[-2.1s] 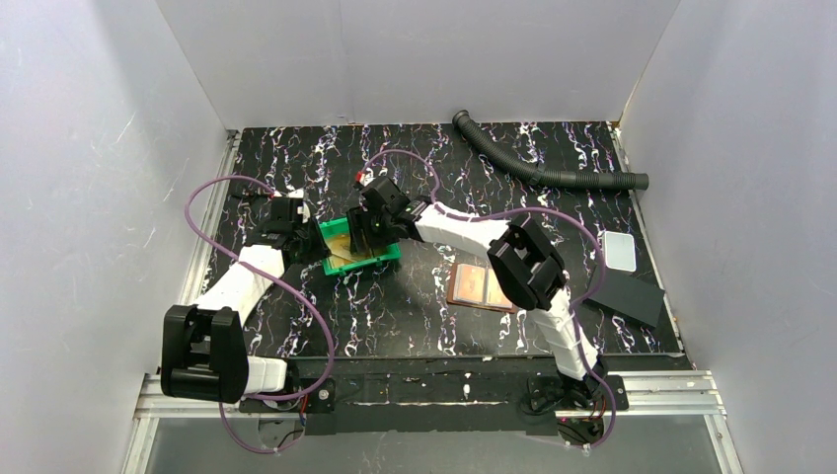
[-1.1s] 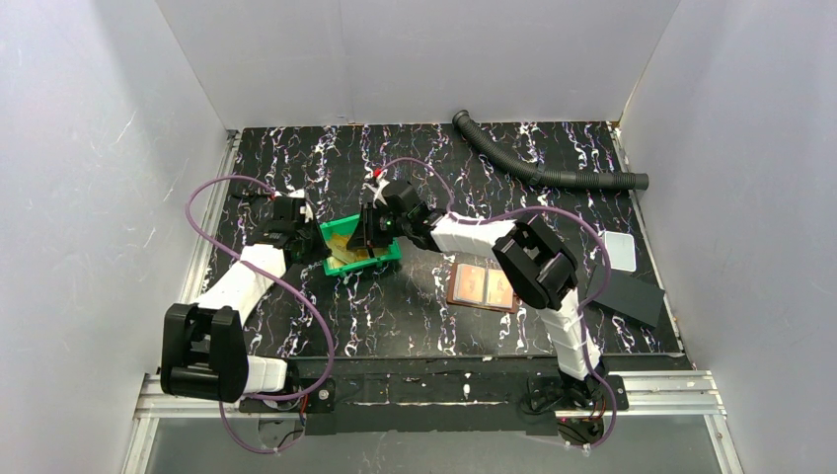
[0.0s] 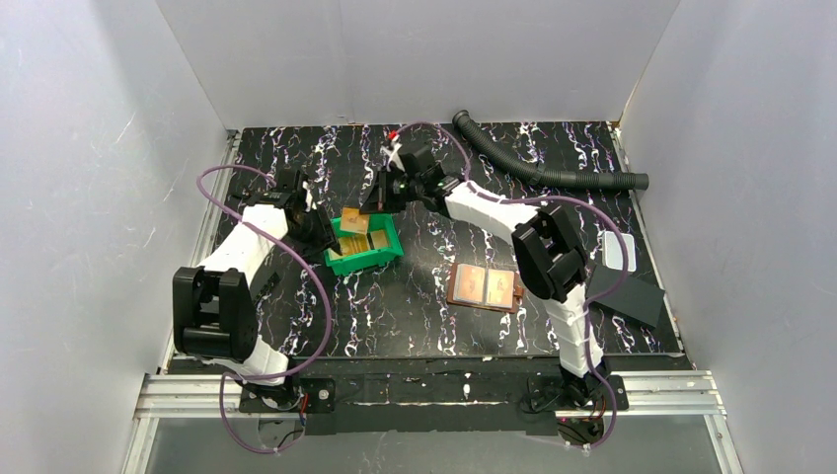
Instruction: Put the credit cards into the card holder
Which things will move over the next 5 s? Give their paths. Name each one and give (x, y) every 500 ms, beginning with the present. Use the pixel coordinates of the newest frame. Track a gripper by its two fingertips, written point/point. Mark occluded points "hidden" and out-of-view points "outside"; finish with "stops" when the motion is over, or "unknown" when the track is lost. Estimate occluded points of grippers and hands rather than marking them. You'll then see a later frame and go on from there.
orange credit card: (354, 221) (381, 216) (441, 208) (446, 204) (451, 207) (457, 219) (463, 231) (482, 268) (494, 287) stops
robot's left gripper: (324, 261)/(340, 253) (312, 239)/(345, 223) (389, 261)/(407, 241) (435, 226)/(445, 215) (449, 203)/(450, 203) (466, 226)/(467, 226) (462, 234)/(462, 234) (447, 262)/(463, 256) (460, 284)/(467, 283) stops
robot's right gripper: (361, 211)/(361, 211) (390, 206)/(390, 206) (455, 205)/(455, 205) (461, 199)/(461, 199) (464, 203)/(465, 205) (463, 248)/(464, 246) (469, 251)/(469, 251) (491, 286)/(491, 286) (496, 305)/(496, 305) (498, 300)/(498, 300) (498, 308)/(498, 308)

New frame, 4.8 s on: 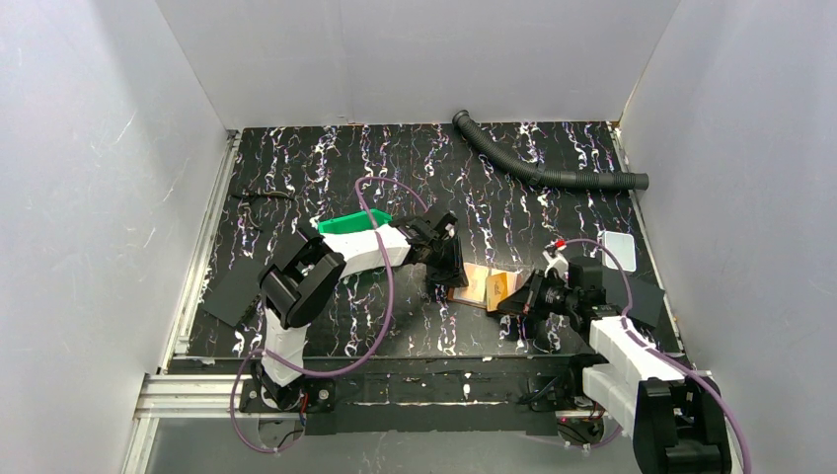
orange credit card: (500, 291) (493, 293) (493, 286) (492, 283) (490, 281) (489, 280) (489, 279) (487, 279) (485, 279) (483, 279) (477, 279)
robot's right gripper: (499, 304)/(499, 304) (496, 310)/(496, 310) (494, 299)/(494, 299) (492, 294)/(492, 294) (492, 291)/(492, 291) (488, 292)/(488, 292) (498, 272)/(510, 277) (505, 277)/(518, 280) (496, 272)/(503, 274) (489, 274)/(495, 276) (478, 276)/(482, 279)

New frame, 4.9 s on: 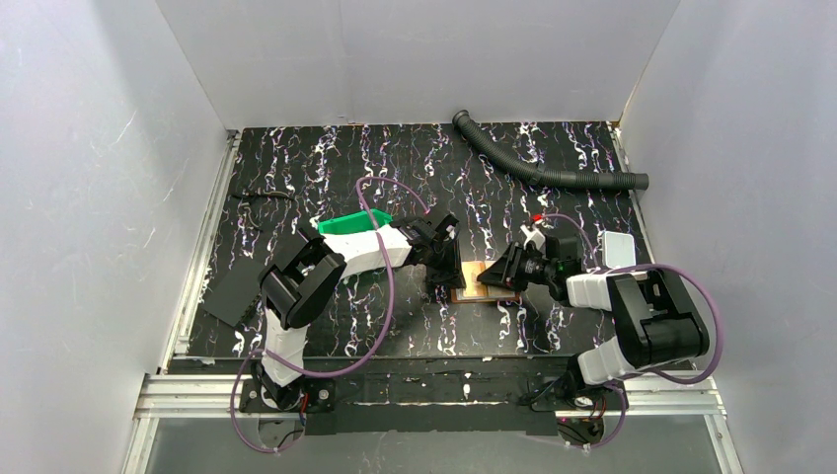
brown leather card holder: (485, 282) (485, 282) (485, 282) (485, 282) (483, 280) (466, 284) (446, 285) (439, 284) stops
robot's left gripper: (459, 286)/(464, 285) (451, 290)/(461, 289) (450, 292)/(469, 290) (442, 298)/(462, 296) (441, 298)/(461, 296) (454, 283)/(472, 278) (437, 273)/(455, 270) (405, 291)/(426, 287) (406, 291)/(423, 288) (411, 293)/(422, 291) (405, 289)/(420, 288)
robot's right gripper: (478, 276)/(482, 279) (484, 267)/(496, 270) (513, 273)/(532, 279) (516, 274)/(521, 276) (518, 265)/(518, 265) (492, 262)/(492, 262) (454, 265)/(454, 265) (427, 271)/(432, 273) (423, 269)/(430, 272) (426, 274)/(428, 274) (428, 274)/(429, 275)

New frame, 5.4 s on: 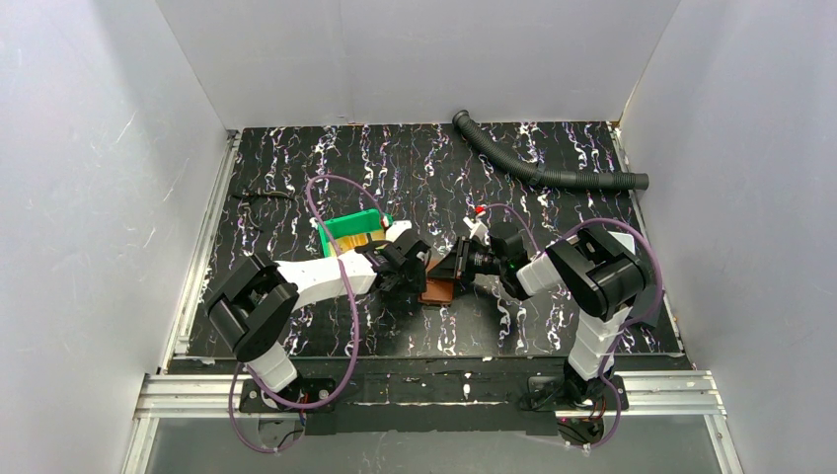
brown leather card holder: (438, 283) (435, 287) (439, 288) (447, 287) (456, 285) (454, 281) (448, 275) (446, 268) stops
robot's left gripper: (396, 286)/(419, 284) (377, 281)/(402, 279) (417, 289)/(435, 288) (424, 296)/(434, 294) (430, 294)/(439, 291) (436, 297)/(443, 293) (439, 300)/(446, 296) (436, 306)/(446, 301) (409, 268)/(431, 266) (424, 271)/(445, 272) (432, 273)/(451, 274)
robot's right gripper: (428, 274)/(428, 274) (427, 276)/(427, 276) (428, 277)/(432, 277) (434, 273)/(442, 274) (472, 278)/(488, 285) (464, 279)/(475, 292) (452, 269)/(457, 275) (446, 272)/(446, 273) (453, 254)/(453, 254) (453, 265)/(454, 266) (451, 258)/(452, 259)

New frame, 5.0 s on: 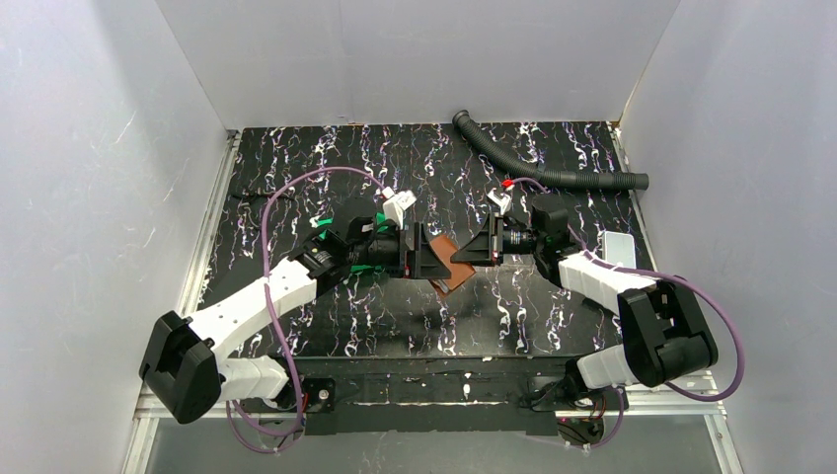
brown leather card holder: (449, 263) (447, 263) (445, 270) (443, 278) (436, 287) (433, 283) (430, 279) (422, 282) (413, 291) (406, 303) (406, 301)
robot's left gripper: (433, 273)/(451, 274) (434, 286)/(440, 286) (424, 294)/(430, 295) (393, 291)/(414, 284) (404, 282)/(424, 265) (418, 284)/(434, 267) (417, 278)/(426, 269) (416, 275)/(421, 271) (400, 287)/(406, 280) (395, 301)/(401, 293) (395, 298)/(400, 291)
robot's right gripper: (451, 258)/(452, 259) (452, 258)/(452, 258) (449, 263)/(449, 264) (449, 271)/(449, 272) (442, 279)/(442, 279) (438, 271)/(438, 271) (433, 273)/(433, 273) (437, 278)/(451, 270) (424, 323)/(437, 288) (406, 321)/(420, 289) (412, 303)/(413, 300)

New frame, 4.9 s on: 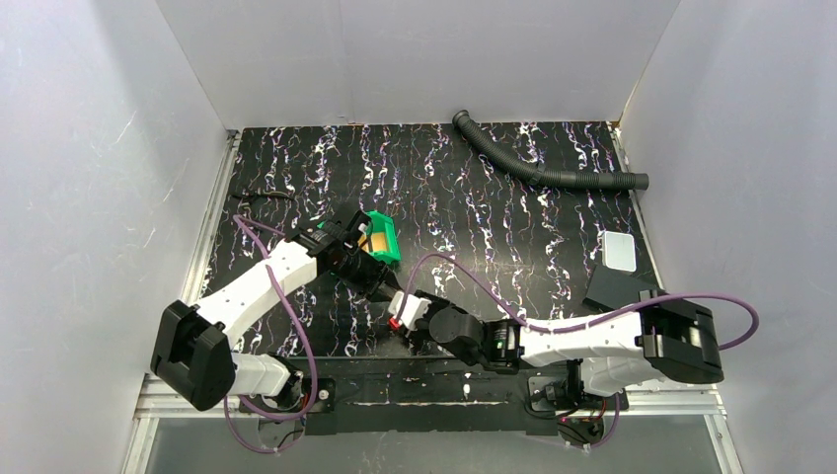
brown leather card holder: (404, 305) (416, 272) (427, 243) (434, 224) (435, 224) (438, 228) (443, 257) (449, 286) (451, 300) stops
robot's left gripper: (396, 299)/(401, 292) (378, 278)/(407, 248) (395, 247)/(405, 230) (422, 234)/(427, 225) (430, 232)/(436, 222) (437, 231)/(439, 229) (438, 282)/(443, 280) (451, 300)/(456, 299) stops
robot's right gripper: (410, 308)/(416, 295) (429, 286)/(433, 282) (437, 246)/(437, 247) (437, 231)/(436, 232) (439, 231)/(438, 232) (440, 238)/(439, 240) (466, 278)/(485, 275) (470, 295)/(483, 292) (465, 303)/(476, 300) (460, 303)/(468, 300) (464, 295)/(465, 294)

